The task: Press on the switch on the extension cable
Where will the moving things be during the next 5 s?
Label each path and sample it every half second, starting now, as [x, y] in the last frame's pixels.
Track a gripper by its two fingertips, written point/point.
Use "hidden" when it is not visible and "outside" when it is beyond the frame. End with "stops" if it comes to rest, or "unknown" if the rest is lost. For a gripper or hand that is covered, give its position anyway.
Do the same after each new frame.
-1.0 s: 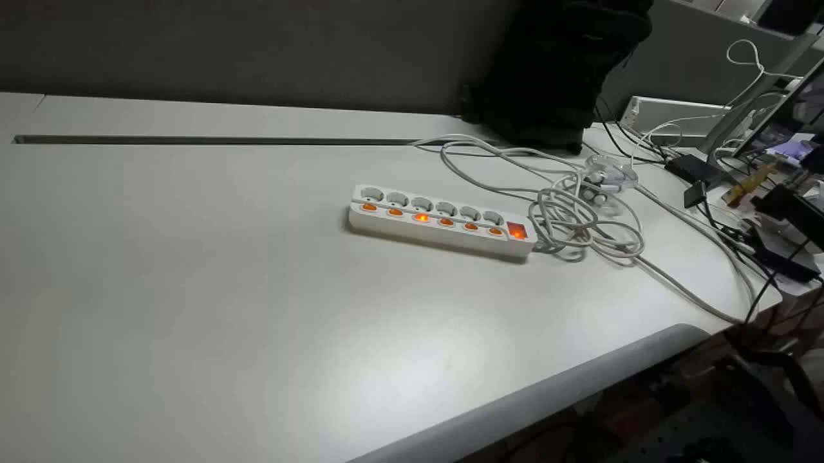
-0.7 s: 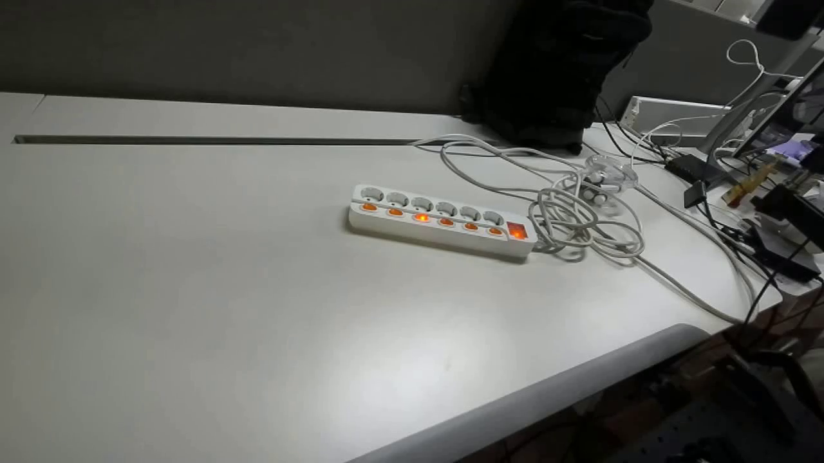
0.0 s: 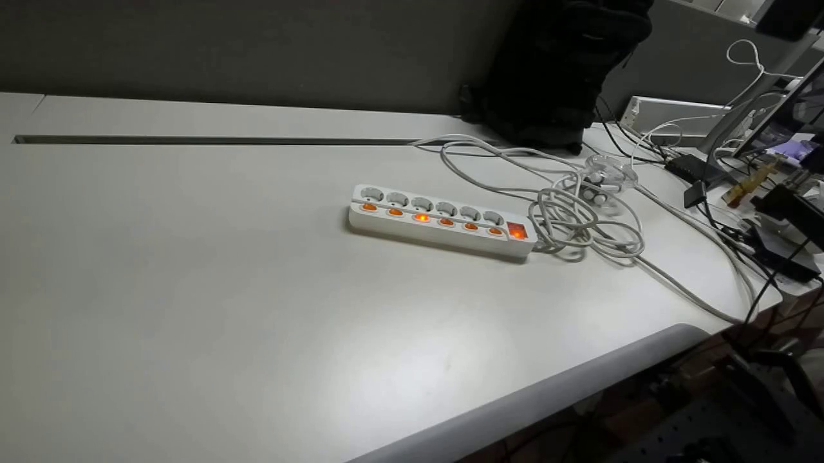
black robot gripper: [761, 31]/[794, 39] [753, 37]/[791, 40] [729, 53]/[780, 45] [630, 65]/[694, 55] [535, 122]/[587, 115] [504, 170]/[529, 169] [485, 188]/[493, 189] [482, 189]/[487, 190] [466, 195]/[471, 197] [452, 209]/[457, 210] [433, 220]/[438, 221]

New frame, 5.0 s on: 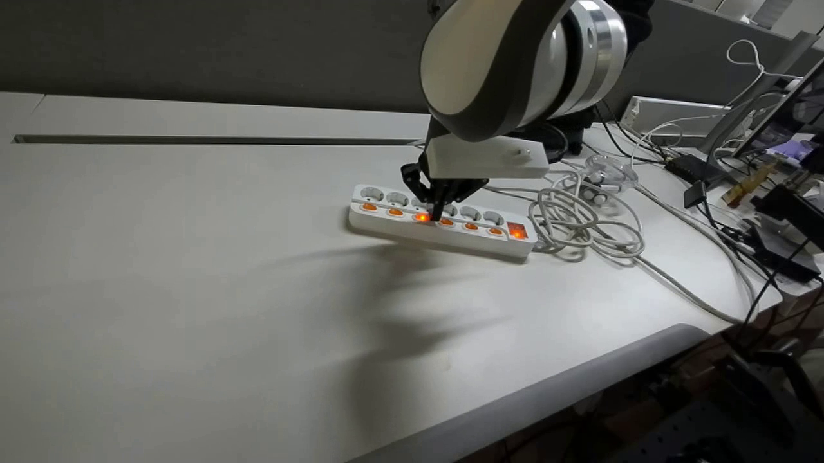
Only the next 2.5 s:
black robot gripper: [433, 220]/[438, 221] [423, 215]/[428, 216] [418, 213]/[423, 214] [421, 216]/[426, 218] [425, 221]/[430, 222] [426, 223]/[431, 224]

